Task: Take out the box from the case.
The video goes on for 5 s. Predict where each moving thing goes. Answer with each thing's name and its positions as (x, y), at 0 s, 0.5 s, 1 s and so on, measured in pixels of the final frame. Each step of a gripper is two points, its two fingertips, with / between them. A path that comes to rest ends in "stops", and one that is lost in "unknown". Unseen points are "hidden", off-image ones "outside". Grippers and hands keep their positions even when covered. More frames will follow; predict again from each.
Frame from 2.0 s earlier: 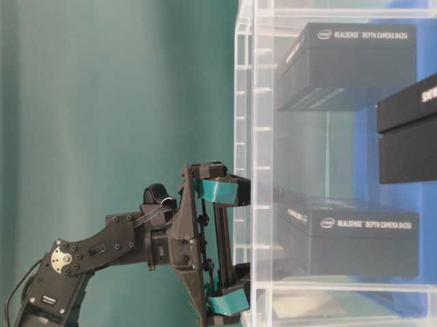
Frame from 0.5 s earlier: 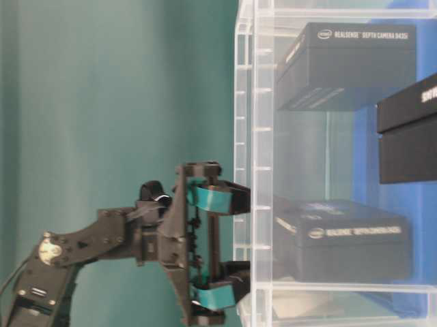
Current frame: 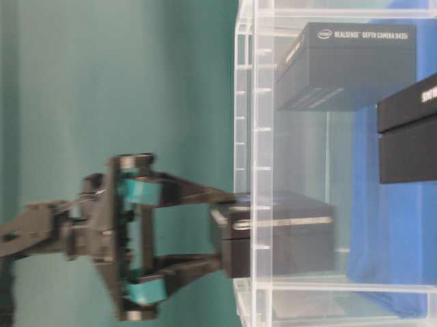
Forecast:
black RealSense camera box: (274, 235) (167, 249) (138, 251) (137, 251) (137, 251) (137, 251) (123, 285) (116, 313) (166, 317) (257, 320) (369, 320)
robot's left gripper: (231, 250)/(230, 203) (135, 265)/(131, 217) (112, 268)/(107, 219) (112, 268)/(107, 220) (111, 269)/(107, 220) (112, 268)/(107, 219) (99, 302)/(94, 241) outside/(54, 299) outside/(54, 311) outside/(194, 320) outside

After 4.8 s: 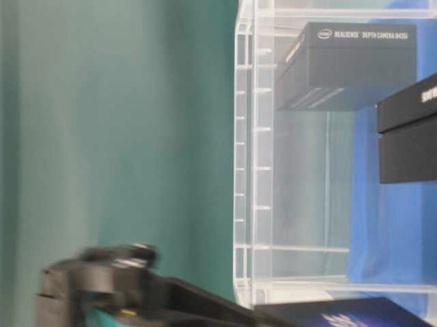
black RealSense camera box: (345, 322) (403, 319) (403, 313) (408, 310) (412, 306) stops
robot's left gripper: outside outside outside outside/(397, 303) outside/(321, 290) outside/(186, 298) outside outside outside outside outside

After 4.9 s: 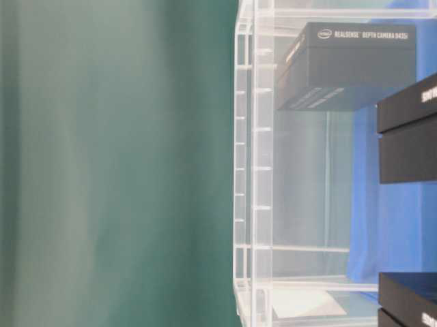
black RealSense camera box: (345, 67) (345, 67) (345, 67) (345, 67) (345, 67) (345, 67) (345, 67) (345, 68) (345, 69) (345, 65) (333, 62)
robot's right gripper: outside (214, 15)/outside (215, 109)/(226, 37) (216, 111)/(227, 39) (216, 111)/(226, 39) (219, 109)/(229, 37) (242, 112)/(251, 40) (289, 116)/(296, 44) (301, 117)/(307, 46) (302, 104)/(306, 50) (292, 101)/(295, 47)

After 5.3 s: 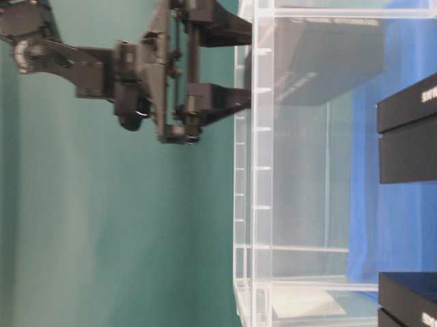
black RealSense camera box: (315, 59) (246, 48) (178, 46) (150, 41) (151, 41) (151, 41) (151, 41) (147, 40) (126, 16) (109, 4) (210, 2)
robot's right gripper: (269, 96)/(270, 42) (202, 86)/(202, 30) (137, 86)/(138, 28) (112, 78)/(112, 19) (112, 79)/(112, 20) (112, 78)/(112, 20) (112, 78)/(111, 20) (105, 80)/(106, 17) (74, 40)/outside outside (102, 5)/outside

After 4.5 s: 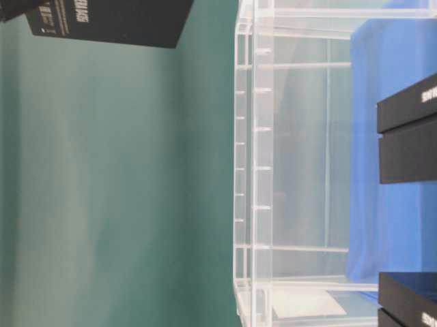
black RealSense camera box: (108, 3) (215, 2) (322, 1) (407, 0) (409, 1) stops
robot's right gripper: outside (108, 6)/outside outside outside outside outside outside outside outside outside outside

